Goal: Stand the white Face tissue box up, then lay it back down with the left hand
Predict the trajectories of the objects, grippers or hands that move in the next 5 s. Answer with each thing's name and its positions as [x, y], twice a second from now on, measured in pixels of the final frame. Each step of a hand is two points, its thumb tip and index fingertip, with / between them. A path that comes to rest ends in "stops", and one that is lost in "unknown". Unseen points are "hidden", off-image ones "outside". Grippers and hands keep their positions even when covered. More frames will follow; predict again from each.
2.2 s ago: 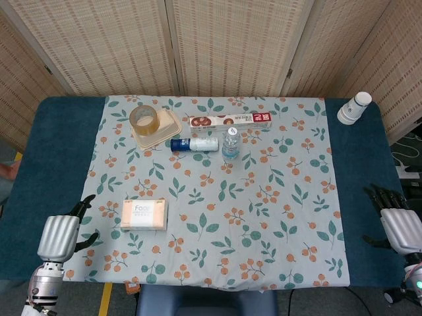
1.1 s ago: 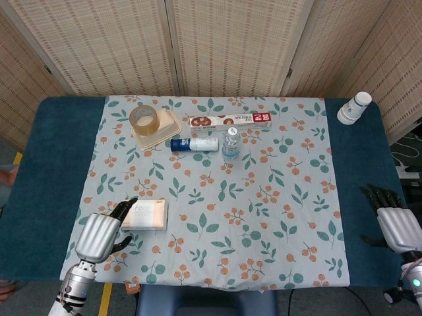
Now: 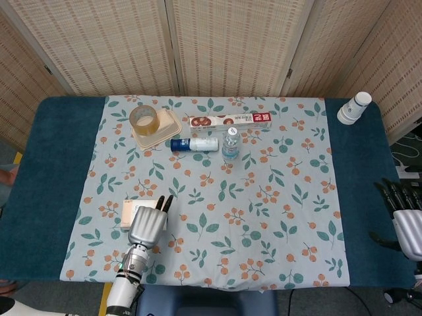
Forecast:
white Face tissue box: [144, 215] [144, 215] [144, 215] [146, 213] [155, 207] [167, 189] [163, 183] [154, 184] [152, 184] [150, 184] [149, 185]
left robot hand: [158, 235]/[172, 196] [155, 232]/[169, 194] [156, 230]/[170, 194] [156, 227]/[169, 194] [164, 222]/[174, 190] [174, 204]/[170, 172] [168, 195]/[157, 165] [160, 192]/[145, 167] [157, 191]/[142, 167] [155, 191]/[139, 168] [154, 192]/[129, 163]

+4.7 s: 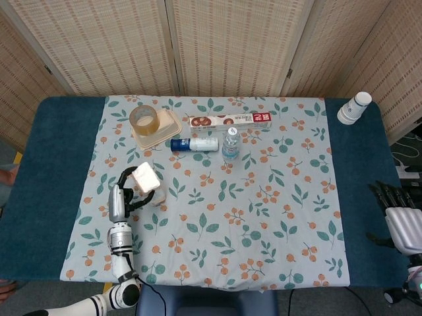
left robot hand: [154, 191]/[138, 168] [153, 193]/[127, 161] [150, 196]/[127, 162] [142, 201]/[122, 163] [138, 207]/[132, 165] [137, 206]/[140, 162] [142, 197]/[144, 152] [144, 196]/[142, 152] [143, 198]/[140, 154] [144, 200]/[141, 156] [147, 200]/[145, 156]

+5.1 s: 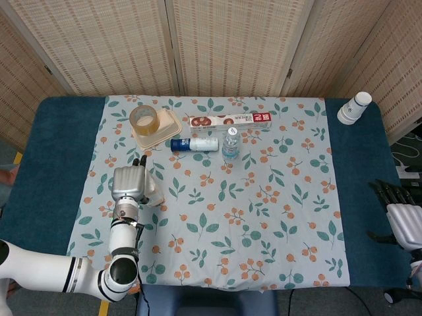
white Face tissue box: [146, 186] [146, 186] [145, 186] [146, 185] [155, 175] [162, 165] [161, 181] [169, 187] [175, 192] [175, 195] [175, 197]
left robot hand: [148, 199]/[146, 155] [148, 199]/[145, 156] [145, 198]/[142, 158] [143, 196]/[141, 163] [151, 189]/[147, 155] [154, 182]/[143, 150] [153, 200]/[142, 170] [162, 205]/[151, 177] [167, 208]/[158, 181] [167, 211]/[159, 185] [168, 213]/[159, 184]

